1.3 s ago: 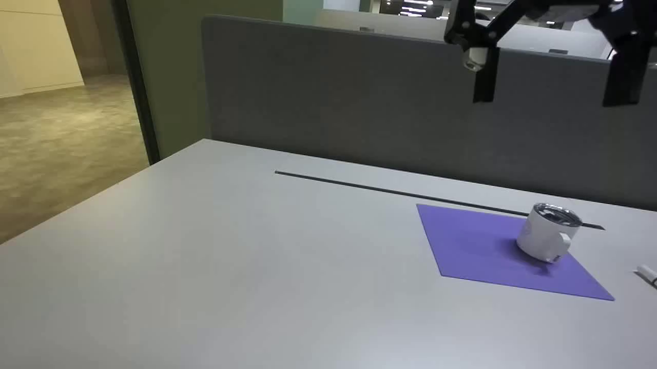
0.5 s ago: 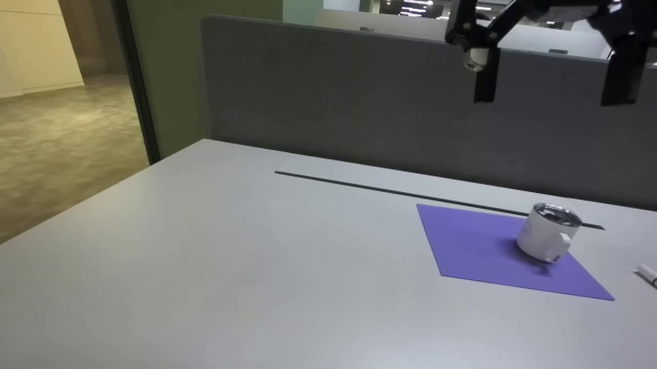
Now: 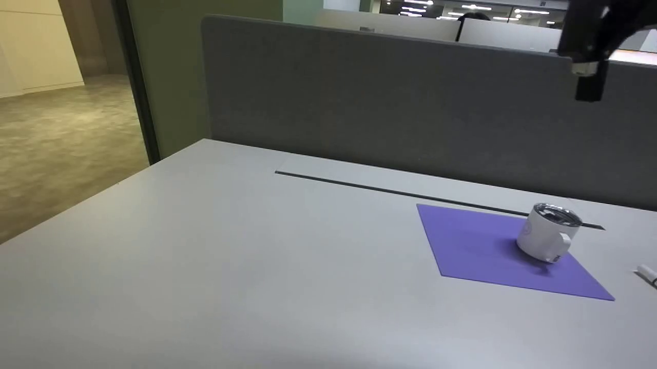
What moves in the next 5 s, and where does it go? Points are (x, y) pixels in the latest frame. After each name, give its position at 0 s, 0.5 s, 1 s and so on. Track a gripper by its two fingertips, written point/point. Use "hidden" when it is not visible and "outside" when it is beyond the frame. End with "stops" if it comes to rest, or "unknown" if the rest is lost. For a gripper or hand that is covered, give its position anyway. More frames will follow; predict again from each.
black robot gripper: (588, 100)/(656, 107) outside outside outside (630, 157)/(642, 155) (600, 176)/(606, 175) (585, 197)/(590, 196) (583, 196)/(588, 195) (562, 204)/(567, 203) (548, 211)/(553, 210) (550, 215)/(555, 214)

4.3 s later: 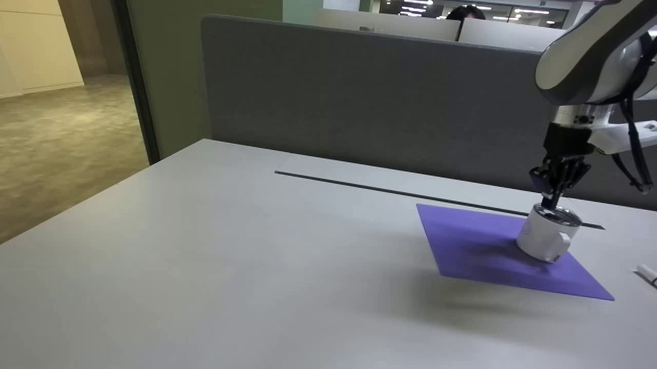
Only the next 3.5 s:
black robot gripper: (547, 209)/(552, 208) (549, 214)/(554, 212) (551, 217)/(556, 216) (552, 218)/(557, 216) (558, 214)/(563, 213) (578, 198)/(587, 197) (615, 184)/(642, 183) (616, 179)/(652, 177)

